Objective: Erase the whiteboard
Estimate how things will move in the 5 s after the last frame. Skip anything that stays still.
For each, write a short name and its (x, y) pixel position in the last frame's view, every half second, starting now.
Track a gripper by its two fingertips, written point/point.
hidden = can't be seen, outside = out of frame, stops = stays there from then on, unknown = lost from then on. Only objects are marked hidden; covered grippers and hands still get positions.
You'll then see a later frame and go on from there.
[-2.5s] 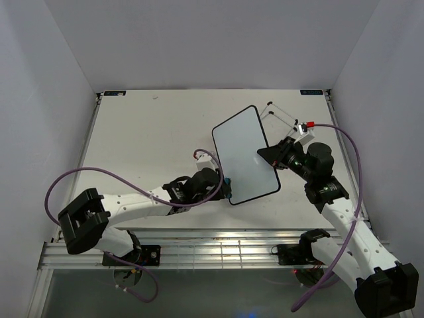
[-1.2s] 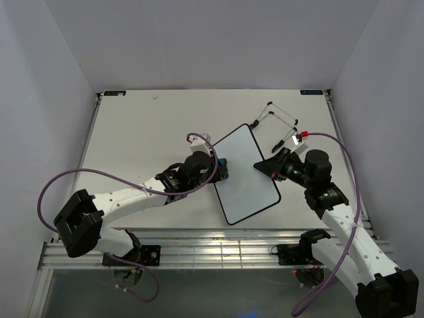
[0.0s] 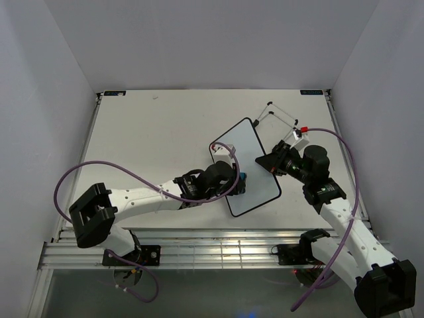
black-framed whiteboard: (244, 167) (244, 166) (244, 165) (246, 156) (244, 147) (253, 141) (268, 125) (281, 115) (284, 112) (284, 114) (282, 116)
blue bone-shaped eraser: (241, 183) (217, 172) (220, 173) (227, 193) (216, 200) (201, 195) (196, 195) (200, 194) stops
robot's left gripper: (238, 184)/(245, 184) (214, 173)/(220, 172) (219, 175)/(224, 174) (229, 197)/(235, 197) (213, 205)/(219, 204) (194, 197)/(200, 195) (186, 190)/(206, 187) (178, 185)/(199, 183) (166, 183)/(188, 187) stops
robot's right gripper: (256, 158)/(256, 158) (256, 158)/(256, 158) (255, 156)/(256, 156) (257, 150)/(258, 150) (257, 138)/(258, 138) (263, 141)/(264, 141) (274, 119)/(274, 119) (284, 103)/(284, 103) (287, 99)/(288, 99) (285, 103)/(286, 103) (285, 104)/(286, 104)

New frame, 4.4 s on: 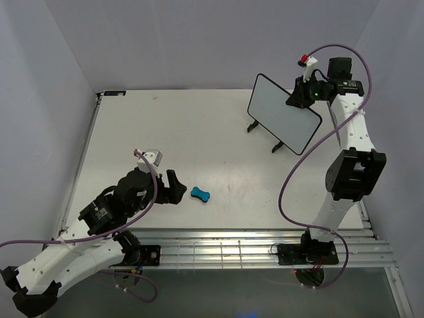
robot's left gripper: (164, 183)/(185, 187) (165, 182)/(186, 186) (165, 183)/(186, 186) (165, 183)/(186, 186) (166, 183)/(187, 186) (166, 182)/(187, 185) (166, 182)/(187, 185) (166, 182)/(187, 185) (166, 182)/(187, 185) (166, 182)/(187, 185) (152, 180)/(175, 178)
robot's right gripper: (287, 102)/(287, 102) (285, 104)/(286, 104) (284, 106)/(284, 106) (281, 108)/(286, 104) (279, 110)/(293, 103) (278, 108)/(292, 101) (275, 106)/(290, 100) (279, 109)/(296, 103) (283, 115)/(301, 110) (288, 109)/(306, 103) (297, 106)/(320, 103)

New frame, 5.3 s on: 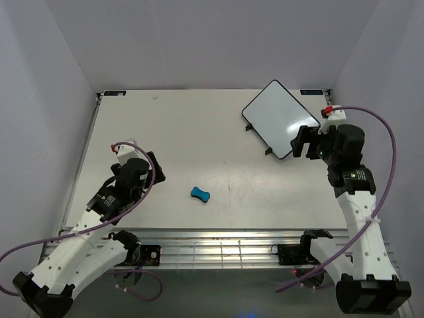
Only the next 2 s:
robot's left gripper: (137, 175)/(159, 168) (121, 168)/(144, 159) (119, 168)/(142, 159) (126, 168)/(150, 162) (128, 167)/(151, 161)
robot's right gripper: (292, 141)/(315, 139) (297, 162)/(322, 159) (302, 165)/(328, 164) (303, 169)/(329, 169) (304, 168)/(329, 169)

